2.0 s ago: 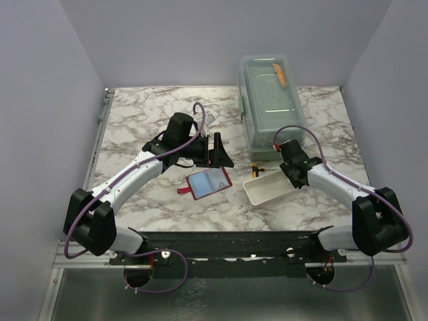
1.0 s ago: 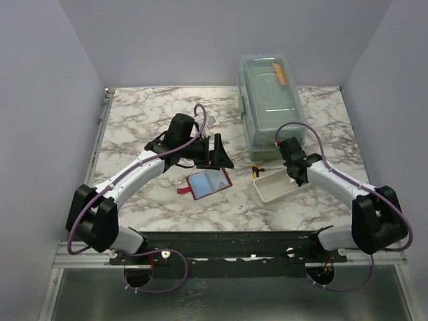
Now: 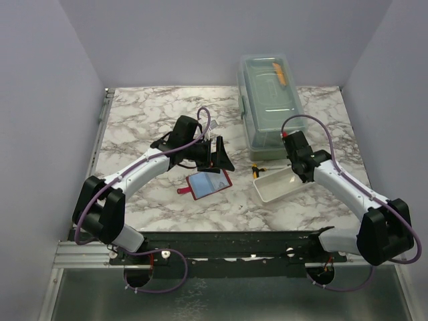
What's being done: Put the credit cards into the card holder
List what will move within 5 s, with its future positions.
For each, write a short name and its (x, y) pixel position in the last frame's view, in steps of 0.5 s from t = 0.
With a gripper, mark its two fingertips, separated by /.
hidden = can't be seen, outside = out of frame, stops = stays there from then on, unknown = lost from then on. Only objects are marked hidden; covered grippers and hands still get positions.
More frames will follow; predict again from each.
robot's left gripper: (220, 171)/(234, 168) (221, 171)/(234, 168) (221, 171)/(234, 168) (221, 171)/(234, 168) (221, 171)/(234, 169) (221, 171)/(234, 169) (221, 171)/(234, 169) (221, 172)/(234, 169) (221, 172)/(234, 169) (221, 171)/(234, 167) (221, 166)/(229, 159)
robot's right gripper: (308, 171)/(314, 168) (304, 174)/(313, 169) (308, 173)/(316, 169) (313, 172)/(316, 170) (305, 174)/(317, 168) (314, 173)/(318, 170) (316, 171)/(317, 171) (316, 171)/(316, 171) (313, 171)/(313, 171) (289, 158)/(289, 158) (241, 150)/(241, 150)

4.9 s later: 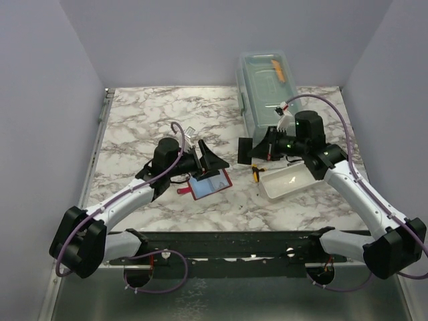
black credit card: (245, 151) (229, 151) (219, 164) (208, 177) (203, 184) (204, 184) (204, 185) (204, 183) stops
robot's left gripper: (219, 171)/(229, 164) (224, 158)/(228, 155) (220, 155)/(221, 154) (203, 173)/(203, 173) (202, 181)/(202, 181) (202, 180)/(202, 180) (202, 179)/(202, 179) (202, 180)/(202, 180) (202, 176)/(202, 176) stops
robot's right gripper: (248, 153)/(248, 153) (235, 154)/(235, 154) (230, 162)/(230, 162) (219, 162)/(221, 161) (223, 171)/(223, 171) (224, 172)/(224, 172) (224, 173)/(224, 173) (224, 173)/(224, 173) (223, 171)/(223, 171) (222, 173)/(222, 173) (220, 172)/(220, 172)

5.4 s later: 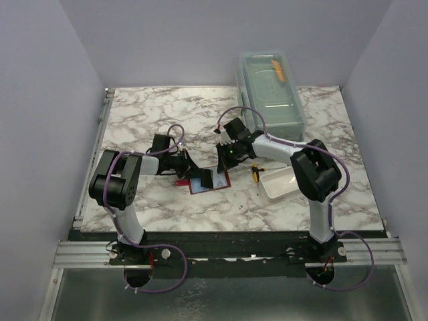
red card holder with blue sleeves: (208, 179) (208, 179) (209, 179) (209, 180) (210, 180) (211, 180) (211, 181) (213, 182) (213, 182) (217, 182) (218, 182)
black credit card: (207, 179) (207, 177) (208, 177) (210, 178) (211, 178) (212, 178) (217, 179) (221, 179) (222, 179) (225, 179) (226, 179)
robot's left gripper: (204, 174)/(204, 174) (205, 173)/(205, 173) (204, 173)/(204, 173) (204, 173)/(204, 173) (208, 173)/(208, 173) (203, 178)/(210, 174) (209, 178)/(215, 175) (214, 181)/(222, 177) (214, 183)/(223, 179) (212, 183)/(227, 176) (203, 158)/(219, 154)
robot's right gripper: (218, 172)/(218, 172) (218, 172)/(218, 172) (218, 172)/(218, 172) (218, 172)/(218, 172) (219, 172)/(219, 172) (227, 176)/(229, 176) (227, 178)/(229, 178) (228, 178)/(231, 177) (240, 157)/(252, 154) (265, 155)/(283, 150) (306, 178)/(328, 169)

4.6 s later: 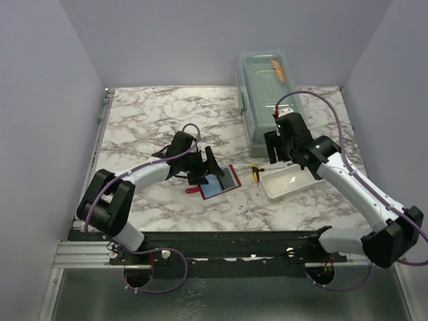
white rectangular tray: (292, 181) (292, 181) (292, 180) (295, 178) (296, 178) (298, 178) stops
black credit card: hidden hidden hidden hidden hidden hidden hidden hidden (315, 151) (295, 157) (254, 170)
robot's left gripper: (209, 182)/(224, 174) (202, 156)/(219, 153) (199, 164)/(216, 163) (199, 164)/(216, 163) (198, 164)/(216, 164) (198, 165)/(216, 164) (198, 167)/(215, 166) (198, 167)/(215, 166) (198, 169)/(216, 168) (200, 180)/(216, 176) (200, 189)/(213, 182)
robot's right gripper: (272, 154)/(292, 149) (307, 180)/(328, 171) (314, 171)/(329, 165) (323, 165)/(330, 162) (326, 165)/(326, 165) (322, 169)/(322, 169) (320, 172)/(320, 172) (321, 175)/(321, 175) (328, 151)/(328, 151) (284, 145)/(284, 145) (234, 174)/(234, 174)

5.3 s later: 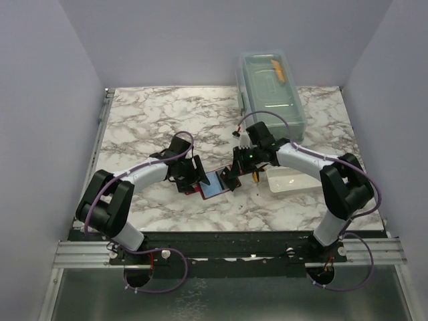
black credit card: (229, 179) (225, 179) (220, 180) (219, 179) (220, 179) (222, 180) (223, 179) (222, 178) (223, 178) (215, 182) (212, 184)
robot's right gripper: (229, 177)/(229, 177) (225, 180)/(225, 180) (221, 177)/(221, 177) (220, 176)/(220, 176) (221, 177)/(221, 177) (221, 177)/(221, 177) (222, 176)/(222, 176) (220, 177)/(220, 177) (219, 175)/(228, 176) (212, 180)/(219, 179) (213, 186)/(221, 184)

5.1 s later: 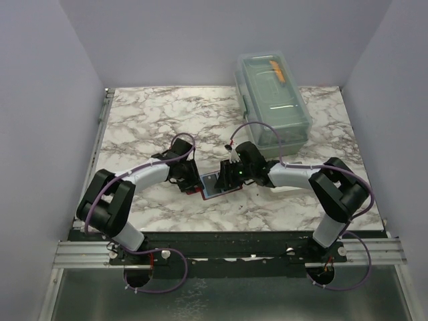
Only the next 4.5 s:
black credit card: (212, 184) (212, 184) (211, 184) (211, 185) (212, 185) (219, 183) (231, 180) stops
robot's left gripper: (196, 190)/(203, 187) (201, 186)/(208, 181) (204, 185)/(212, 179) (204, 187)/(212, 181) (206, 186)/(212, 182) (213, 178)/(219, 175) (229, 177)/(238, 172) (221, 163)/(236, 161) (214, 168)/(228, 168) (216, 170)/(230, 171)
robot's right gripper: (216, 186)/(221, 185) (219, 184)/(219, 184) (218, 183)/(218, 183) (218, 183)/(218, 183) (218, 183)/(218, 183) (228, 178)/(229, 178) (284, 141)/(291, 142) (319, 160)/(342, 160) (324, 174)/(339, 171) (324, 175)/(337, 173)

